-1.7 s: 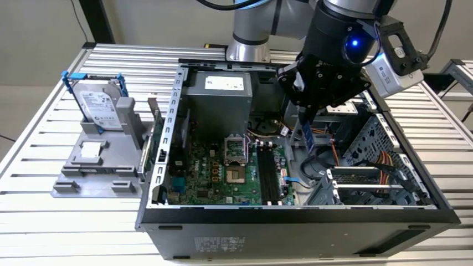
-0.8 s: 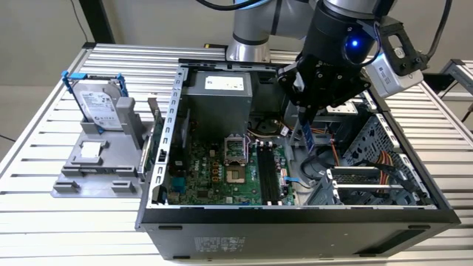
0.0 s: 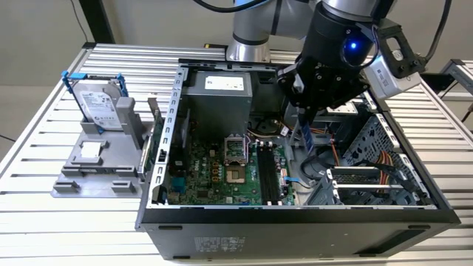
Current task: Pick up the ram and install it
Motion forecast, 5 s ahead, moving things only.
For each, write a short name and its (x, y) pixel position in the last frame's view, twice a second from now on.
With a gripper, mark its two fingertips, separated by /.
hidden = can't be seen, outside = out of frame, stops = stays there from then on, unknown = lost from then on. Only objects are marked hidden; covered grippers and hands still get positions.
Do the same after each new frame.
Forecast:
gripper: (304, 122)/(304, 122) (304, 123)/(304, 123) (304, 124)/(304, 124) (303, 125)/(303, 125) (303, 126)/(303, 126) (302, 127)/(302, 127) (302, 128)/(302, 128) stops

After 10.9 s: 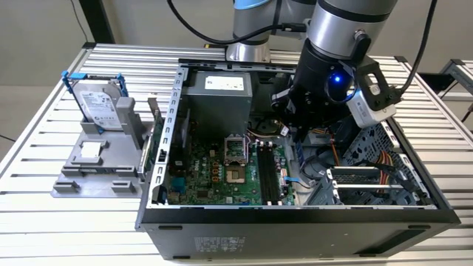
blue RAM stick: (299, 151) (299, 151) (298, 153) (297, 155) (296, 156) (294, 157) (293, 159) (292, 160) (290, 162) stops
gripper: (297, 139)/(297, 139) (297, 139)/(297, 139) (296, 142)/(296, 142) (295, 144)/(295, 144) (295, 145)/(295, 145) (293, 146)/(293, 146) (292, 148)/(292, 148) (290, 150)/(290, 150) (289, 153)/(289, 153) stops

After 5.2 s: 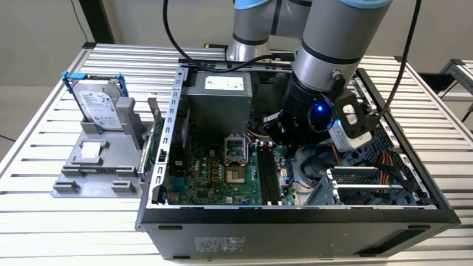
blue RAM stick: (289, 165) (288, 167) (287, 168) (286, 170) (285, 172) (283, 174) (283, 175) stops
gripper: (288, 155)/(288, 155) (287, 158)/(287, 158) (287, 159)/(287, 159) (285, 161)/(285, 161) (284, 163)/(284, 163) (282, 165)/(282, 165) (281, 166)/(281, 166) (280, 168)/(280, 168) stops

